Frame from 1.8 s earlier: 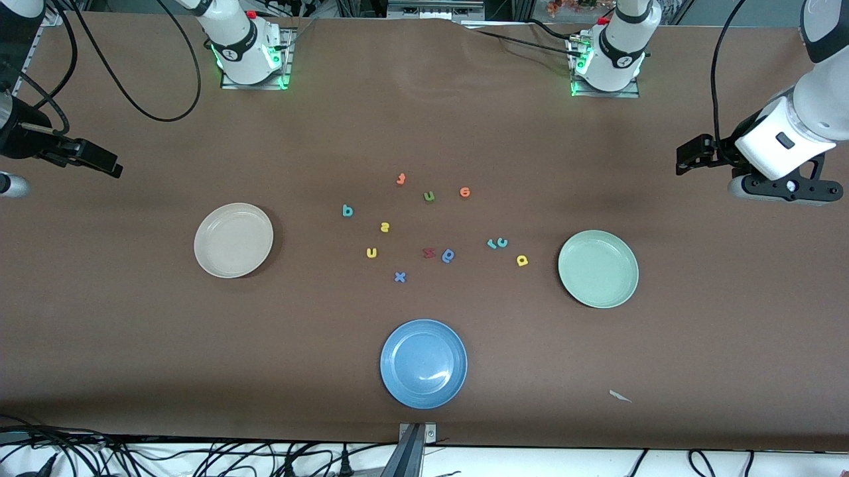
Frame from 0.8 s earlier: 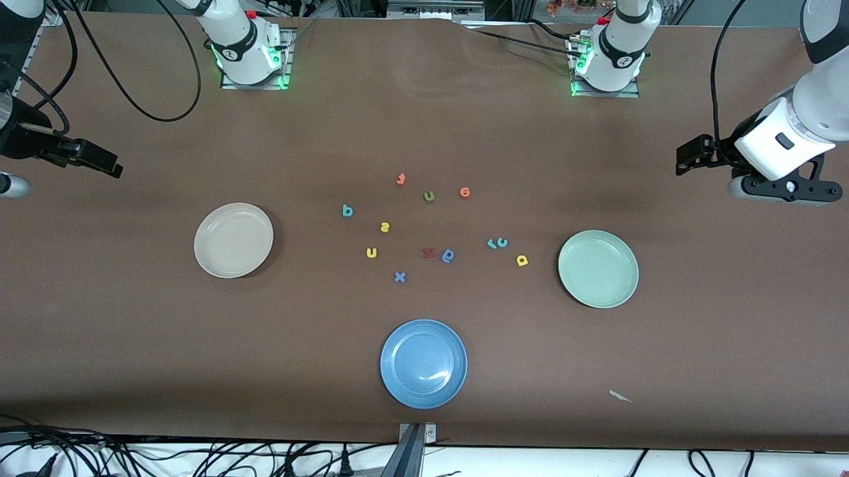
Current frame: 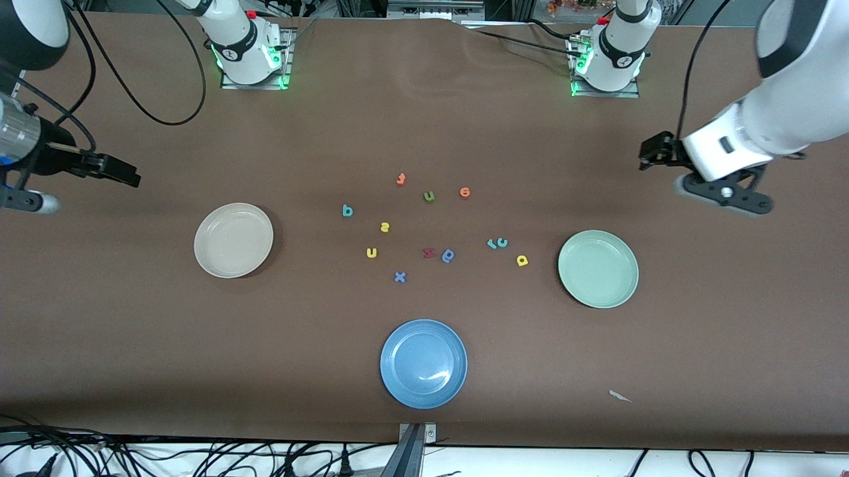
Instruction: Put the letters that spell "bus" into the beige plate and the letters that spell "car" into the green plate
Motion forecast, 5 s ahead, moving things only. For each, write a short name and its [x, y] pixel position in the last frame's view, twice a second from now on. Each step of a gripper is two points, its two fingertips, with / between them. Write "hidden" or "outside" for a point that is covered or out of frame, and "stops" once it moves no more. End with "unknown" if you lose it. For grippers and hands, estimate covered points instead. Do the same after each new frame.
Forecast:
yellow letter a: [521, 261] [521, 261] [521, 261] [521, 261] hidden hidden hidden hidden hidden [596, 270] [596, 270]
robot's left gripper: [642, 165]/[688, 180] [566, 193]/[598, 224] [528, 227]/[545, 260] [523, 239]/[529, 266] [516, 245]/[519, 266] [516, 249]/[518, 265] [520, 253]/[521, 263] [578, 252]/[581, 262] [571, 241]/[582, 269] [509, 217]/[536, 242] [490, 219]/[519, 236]
robot's right gripper: [90, 174]/[137, 182] [134, 190]/[177, 197] [214, 212]/[254, 223] [299, 226]/[331, 240] [328, 214]/[356, 232] [334, 210]/[361, 227] [340, 203]/[364, 217] [338, 208]/[357, 218] [342, 210]/[352, 215] [330, 211]/[339, 215] [275, 225]/[285, 227]

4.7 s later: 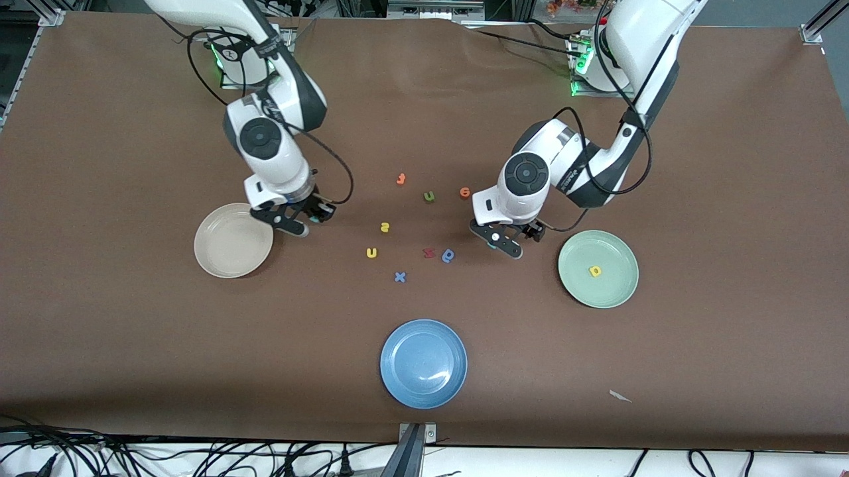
robot's left gripper: [496, 214]/[526, 233] [494, 226]/[515, 239] [494, 229]/[511, 240] [493, 236]/[504, 243] [496, 239]/[504, 244] [554, 249]/[563, 255] [570, 250]/[594, 264] [513, 234]/[548, 245] [471, 228]/[502, 232] [476, 237]/[494, 239] [475, 238]/[493, 240]
robot's right gripper: [313, 215]/[322, 219] [242, 230]/[252, 232] [222, 230]/[247, 235] [278, 238]/[310, 251] [338, 255]/[369, 269] [354, 250]/[381, 262] [359, 253]/[376, 260] [362, 252]/[378, 259] [366, 254]/[375, 258] [344, 256]/[353, 259] [261, 247]/[271, 248]

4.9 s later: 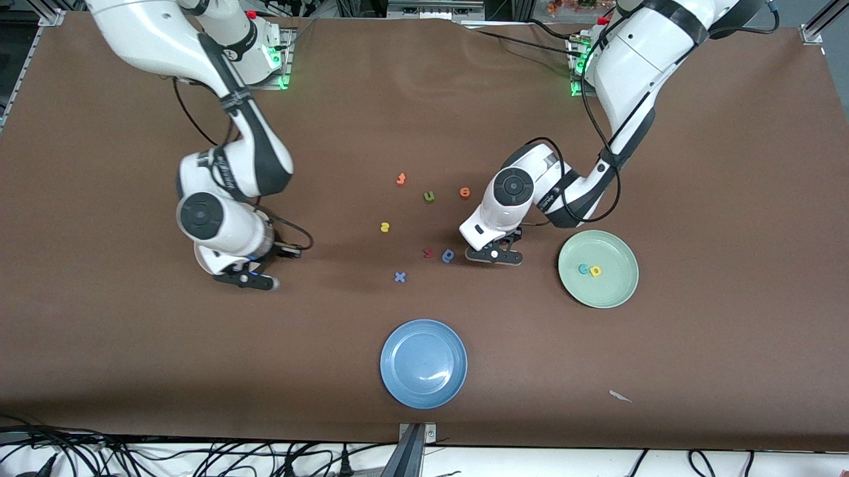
robot's left gripper: [476, 238]/[494, 240] [482, 241]/[490, 242] [493, 246]/[499, 247] [562, 262]/[568, 263] [565, 259]/[588, 263] [573, 249]/[614, 254] [626, 214]/[676, 217] [666, 164]/[717, 167] [654, 156]/[704, 161] stops
robot's right gripper: [281, 253]/[292, 255] [232, 237]/[242, 238] [244, 233]/[275, 239] [319, 225]/[351, 236] [360, 231]/[390, 243] [370, 227]/[397, 238] [375, 228]/[394, 236] [381, 229]/[391, 234] [383, 230]/[390, 233] [343, 239]/[351, 242] [248, 238]/[256, 239]

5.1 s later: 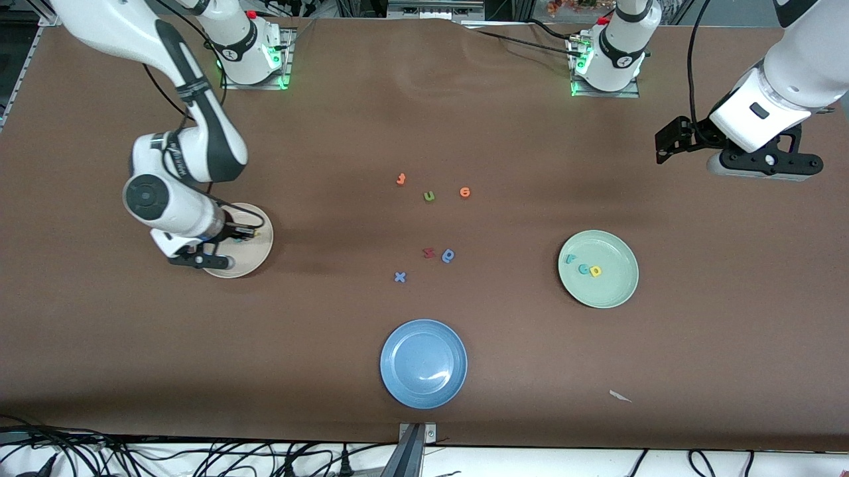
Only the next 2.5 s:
robot's right gripper: [236, 236]/[245, 237] [202, 233]/[229, 237] [143, 224]/[186, 230] [103, 174]/[150, 181] [101, 158]/[148, 165] [99, 160]/[147, 165]

